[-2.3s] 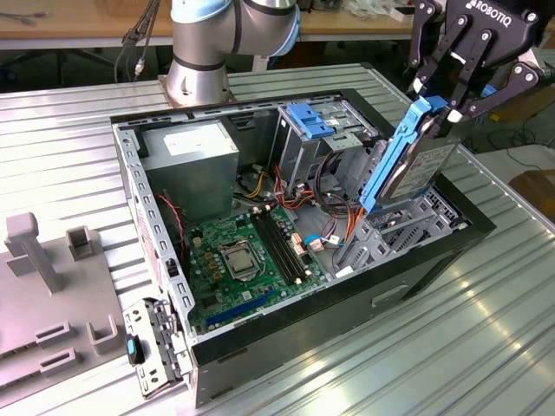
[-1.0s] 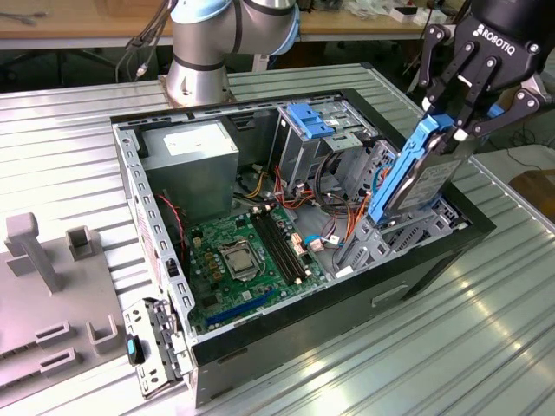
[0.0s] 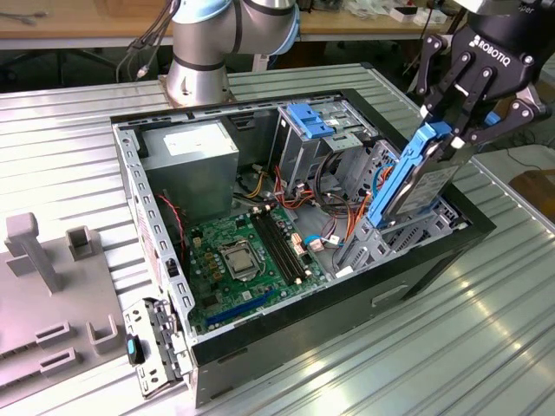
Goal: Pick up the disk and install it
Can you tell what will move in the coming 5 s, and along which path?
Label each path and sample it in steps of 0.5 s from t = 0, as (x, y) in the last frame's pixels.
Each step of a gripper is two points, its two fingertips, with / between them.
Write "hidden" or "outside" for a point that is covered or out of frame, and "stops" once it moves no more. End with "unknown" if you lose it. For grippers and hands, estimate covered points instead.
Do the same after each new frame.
hard disk in blue caddy: (431, 171) (430, 172) (430, 173) (429, 173) (428, 174) (428, 176) (427, 177) (426, 179) (425, 181) stops
gripper: (427, 137)/(443, 153) (426, 139)/(442, 154) (425, 140)/(441, 156) (425, 141)/(441, 157) (424, 142)/(440, 158) (423, 144)/(439, 160) (422, 145)/(438, 161) (422, 147)/(437, 163) (421, 149)/(436, 164) stops

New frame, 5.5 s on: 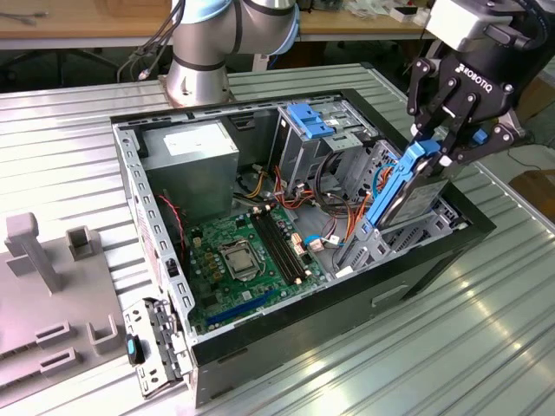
hard disk in blue caddy: (421, 185) (420, 186) (419, 188) (418, 190) (417, 192) (415, 194) (414, 195) (413, 197) (412, 198) stops
gripper: (418, 153)/(433, 169) (417, 155)/(432, 171) (416, 157)/(430, 173) (414, 159)/(429, 175) (413, 161)/(428, 177) (412, 163)/(426, 178) (410, 165)/(425, 180) (409, 167)/(423, 183) (408, 169)/(422, 184) stops

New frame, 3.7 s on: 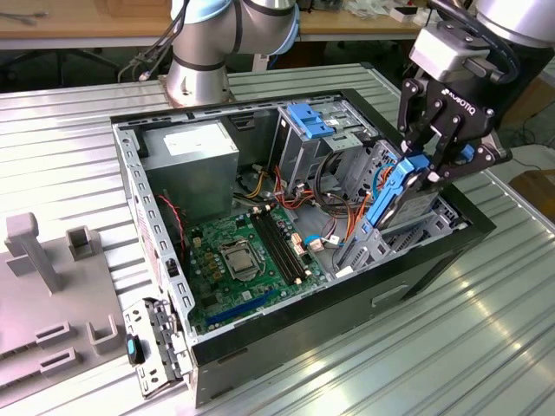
hard disk in blue caddy: (413, 198) (412, 199) (411, 200) (410, 202) (409, 203) (408, 205) (407, 206) (406, 207) stops
gripper: (409, 168)/(423, 183) (408, 170)/(422, 185) (406, 171)/(420, 187) (405, 173)/(419, 188) (405, 174)/(419, 189) (404, 175)/(418, 191) (403, 177)/(416, 192) (402, 178)/(416, 193) (401, 179)/(415, 194) stops

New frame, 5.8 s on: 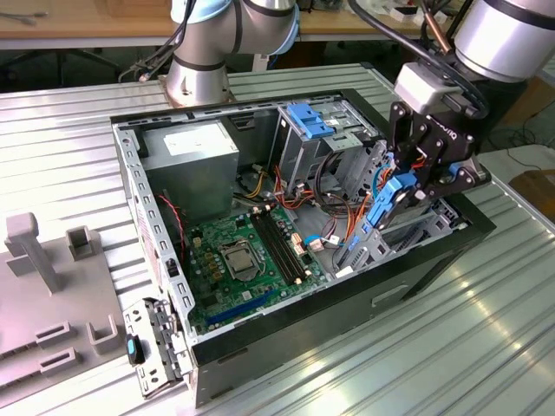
hard disk in blue caddy: (401, 212) (401, 213) (400, 214) (399, 215) (398, 217) (397, 218) (397, 219) stops
gripper: (398, 184)/(411, 199) (397, 185)/(411, 200) (397, 186)/(410, 201) (396, 188)/(409, 203) (395, 189)/(408, 204) (394, 190)/(407, 205) (393, 192)/(406, 207) stops

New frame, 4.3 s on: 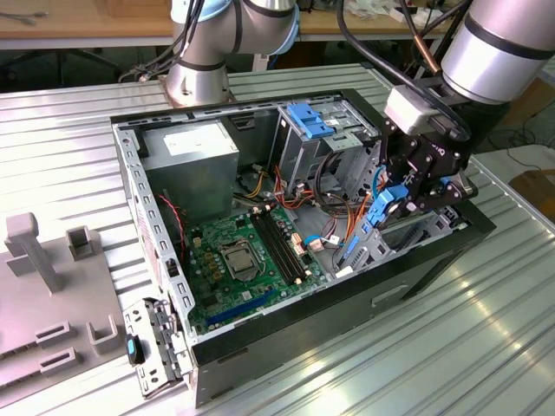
hard disk in blue caddy: (395, 222) (395, 222) (393, 224) (388, 230) (384, 236) (381, 241) stops
gripper: (391, 195)/(404, 210) (391, 195)/(404, 210) (391, 195)/(404, 210) (390, 193)/(405, 212) (391, 194)/(404, 210) (399, 201)/(400, 203) (411, 199)/(411, 199) (412, 199)/(413, 199) (413, 199)/(413, 199) (415, 196)/(415, 196) (418, 191)/(418, 192)

